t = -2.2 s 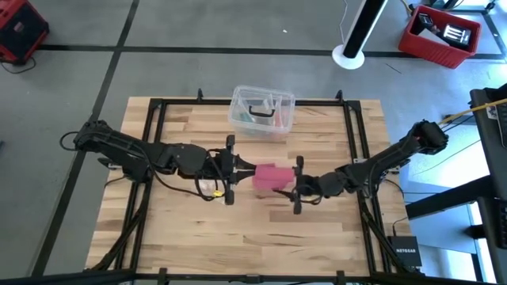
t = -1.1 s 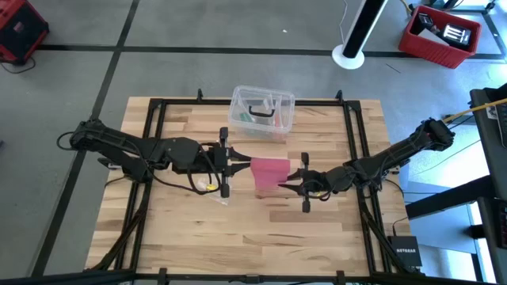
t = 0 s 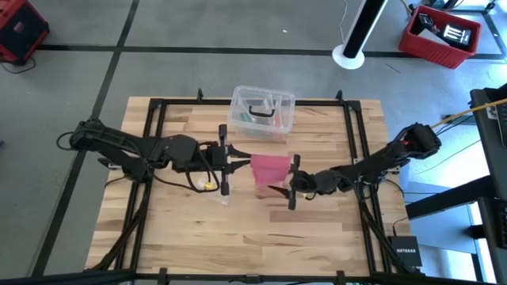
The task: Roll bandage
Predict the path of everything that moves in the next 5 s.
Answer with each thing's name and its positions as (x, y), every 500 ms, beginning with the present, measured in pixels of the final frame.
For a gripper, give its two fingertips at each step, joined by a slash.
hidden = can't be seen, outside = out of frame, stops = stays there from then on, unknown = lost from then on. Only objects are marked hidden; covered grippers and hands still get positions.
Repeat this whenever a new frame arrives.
pink bandage: (270, 169) (275, 175) (281, 181) (281, 188) (280, 188) (283, 191) (277, 166) (270, 157) (268, 172) (268, 177) (269, 178)
robot's left gripper: (257, 159)/(257, 160) (257, 144)/(258, 145) (263, 139)/(263, 139) (259, 150)/(259, 151) (254, 138)/(254, 138) (255, 151)/(255, 152) (258, 170)/(258, 171) (255, 187)/(255, 188) (253, 196)/(253, 197) stops
robot's right gripper: (268, 187)/(270, 174) (271, 204)/(271, 204) (281, 229)/(281, 229) (285, 226)/(285, 226) (283, 235)/(283, 235) (291, 197)/(291, 197) (279, 133)/(279, 133) (269, 103)/(269, 103) (267, 127)/(267, 125) (271, 150)/(275, 138) (266, 142)/(273, 129)

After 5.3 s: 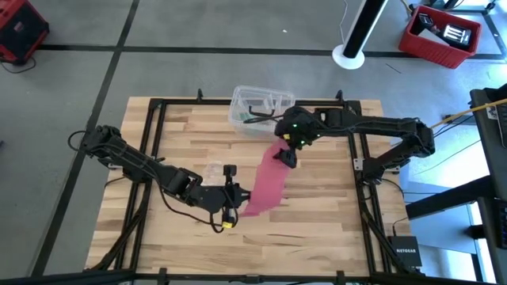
pink bandage: (269, 179) (270, 167) (272, 175) (268, 185) (265, 189) (269, 179) (272, 174) (272, 173) (271, 176) (274, 187) (279, 182)
robot's left gripper: (253, 194)/(253, 194) (254, 189)/(254, 190) (254, 189)/(254, 190) (255, 188)/(255, 189) (257, 187)/(257, 187) (260, 171)/(260, 171) (261, 166)/(261, 167) (261, 166)/(261, 167) (261, 167)/(261, 168) (260, 173)/(260, 174) (258, 209)/(257, 210)
robot's right gripper: (274, 157)/(278, 144) (274, 152)/(278, 139) (282, 161)/(283, 146) (298, 151)/(299, 136) (308, 155)/(311, 140) (293, 188)/(293, 171) (282, 194)/(283, 178) (287, 195)/(287, 179) (275, 197)/(275, 183) (282, 199)/(282, 198) (292, 139)/(293, 138)

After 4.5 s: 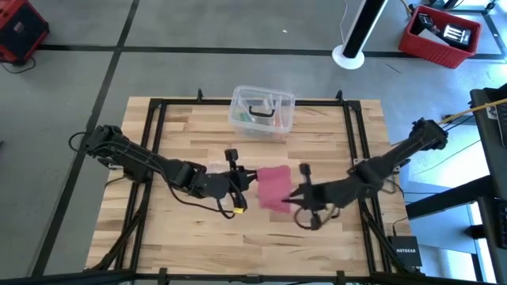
pink bandage: (274, 187) (279, 182) (278, 181) (275, 182) (273, 183) (274, 180) (273, 185) (272, 196) (269, 192) (265, 185) (263, 178)
robot's left gripper: (260, 173)/(260, 174) (258, 209)/(257, 210) (257, 218)/(257, 219) (258, 204)/(258, 205) (256, 178)/(256, 179) (257, 173)/(257, 174) (259, 190)/(259, 191) (250, 222)/(249, 223) (249, 229)/(248, 230) (245, 224)/(245, 225) (244, 173)/(244, 174)
robot's right gripper: (282, 199)/(282, 198) (292, 139)/(293, 138) (296, 143)/(299, 134) (314, 167)/(315, 153) (297, 186)/(297, 170) (284, 185)/(285, 171) (276, 168)/(276, 167) (280, 149)/(280, 149) (284, 126)/(284, 126) (273, 146)/(273, 146) (269, 159)/(269, 159)

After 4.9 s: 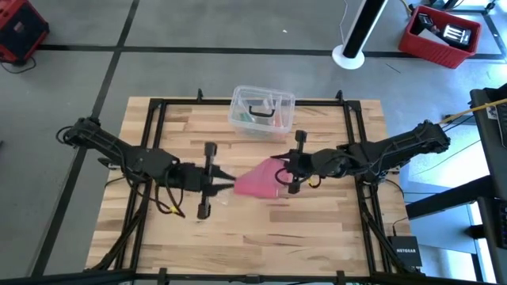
pink bandage: (262, 180) (265, 173) (264, 173) (264, 174) (264, 173) (264, 173) (263, 173) (269, 168) (274, 178) (283, 191) (281, 181)
robot's left gripper: (243, 182)/(243, 183) (244, 161)/(244, 162) (244, 162)/(244, 163) (244, 162)/(244, 163) (244, 162)/(245, 163) (245, 162)/(245, 163) (245, 161)/(245, 162) (248, 138)/(248, 138) (251, 137)/(251, 138) (259, 152)/(260, 153) (265, 175)/(265, 175)
robot's right gripper: (270, 158)/(270, 158) (267, 166)/(268, 163) (273, 173)/(276, 154) (278, 193)/(280, 175) (269, 185)/(273, 168) (266, 187)/(267, 170) (266, 185)/(266, 184) (273, 206)/(273, 206) (280, 222)/(280, 221) (287, 213)/(287, 213) (290, 180)/(290, 180)

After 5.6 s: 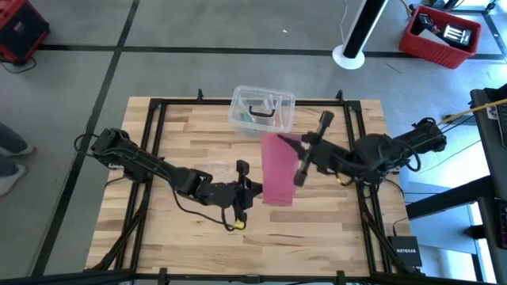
pink bandage: (280, 168) (275, 173) (270, 190) (270, 191) (270, 190) (271, 187) (271, 179) (270, 179) (273, 193) (276, 206) (279, 203)
robot's left gripper: (265, 191)/(265, 192) (263, 201)/(263, 201) (259, 201)/(259, 202) (258, 199)/(258, 200) (258, 198)/(258, 199) (258, 198)/(258, 199) (257, 198)/(258, 199) (258, 197)/(258, 198) (261, 207)/(261, 208) (263, 201)/(263, 202) (265, 199)/(265, 200)
robot's right gripper: (279, 130)/(279, 130) (264, 131)/(264, 131) (261, 161)/(262, 158) (262, 171)/(263, 157) (265, 170)/(266, 155) (257, 180)/(258, 163) (269, 168)/(274, 152) (266, 172)/(267, 156) (272, 161)/(277, 144) (289, 182)/(290, 165) (310, 180)/(310, 160)

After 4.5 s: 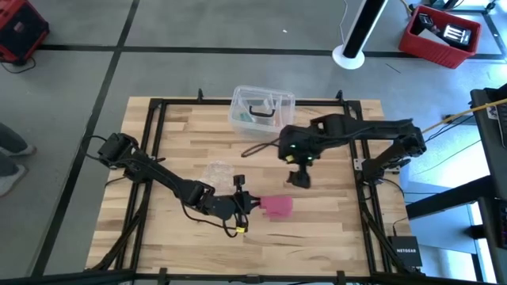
pink bandage: (276, 206) (279, 203) (281, 201) (281, 199) (281, 195) (280, 187) (276, 185) (275, 199) (271, 204) (268, 208) (265, 213)
robot's left gripper: (263, 201)/(263, 202) (265, 199)/(265, 200) (267, 195)/(267, 196) (267, 195)/(268, 196) (268, 195)/(268, 196) (265, 205)/(265, 206) (257, 236)/(257, 237) (241, 266)/(241, 267) (246, 252)/(246, 252) (249, 242)/(249, 243) (248, 227)/(248, 228)
robot's right gripper: (289, 182)/(290, 165) (310, 180)/(310, 160) (313, 225)/(311, 206) (295, 217)/(295, 202) (289, 217)/(289, 215) (292, 171)/(292, 170) (288, 125)/(288, 125) (297, 114)/(297, 114) (296, 115)/(298, 112) (305, 129)/(312, 113) (309, 151)/(312, 133)

